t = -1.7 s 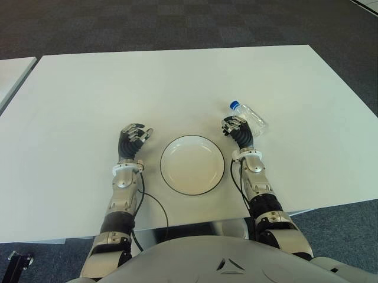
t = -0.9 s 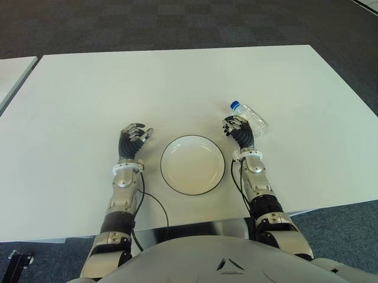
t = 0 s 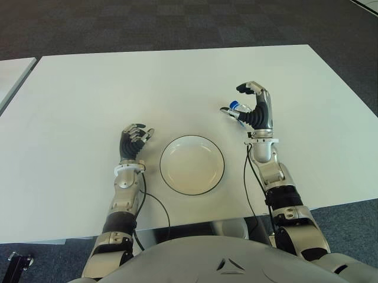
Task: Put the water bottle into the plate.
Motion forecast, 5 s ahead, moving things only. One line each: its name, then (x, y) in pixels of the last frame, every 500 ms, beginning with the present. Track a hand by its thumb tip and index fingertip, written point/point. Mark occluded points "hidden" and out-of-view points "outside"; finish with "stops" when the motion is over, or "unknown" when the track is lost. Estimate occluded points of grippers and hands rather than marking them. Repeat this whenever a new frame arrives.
clear water bottle with blue cap: (249, 119) (249, 119) (249, 119) (249, 119) (249, 119) (250, 119) (251, 119) (253, 120) (256, 120) stops
right robot hand: (221, 109)/(237, 88) (224, 97)/(246, 70) (226, 91)/(250, 65) (225, 98)/(246, 83) (226, 110)/(247, 97) (228, 115)/(249, 100) (229, 117)/(251, 102) (232, 119)/(254, 103) (234, 120)/(257, 104) (239, 123)/(261, 106) (239, 121)/(262, 105)

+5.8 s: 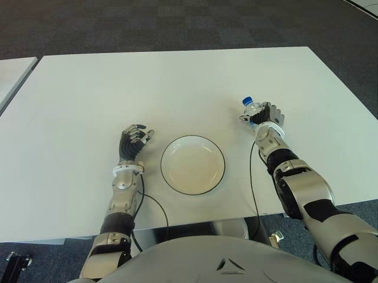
clear water bottle with blue cap: (259, 117) (259, 114) (253, 114) (242, 101) (216, 115) (199, 139) (196, 152) (197, 160) (199, 163) (199, 165) (200, 167)
right robot hand: (240, 117)/(263, 104) (240, 114)/(266, 102) (234, 114)/(260, 101) (220, 106)/(242, 86) (198, 131)/(209, 98) (189, 160)/(187, 125) (191, 173)/(183, 138) (195, 180)/(185, 146) (196, 183)/(178, 147) (192, 180)/(176, 144) (187, 175)/(175, 140)

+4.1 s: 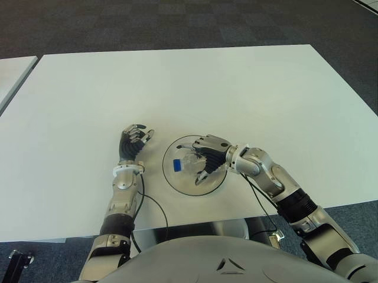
right robot hand: (196, 184)/(177, 147) (191, 179)/(176, 143) (186, 174)/(175, 139) (182, 170)/(174, 135) (182, 168)/(174, 131) (184, 158)/(181, 117) (194, 138)/(204, 94) (211, 122)/(234, 83) (223, 122)/(250, 89) (225, 126)/(243, 102) (227, 120)/(236, 114)

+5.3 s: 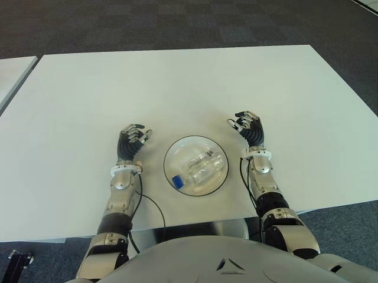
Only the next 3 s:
right robot hand: (227, 120)/(235, 115) (225, 120)/(231, 115) (224, 121)/(229, 117) stops

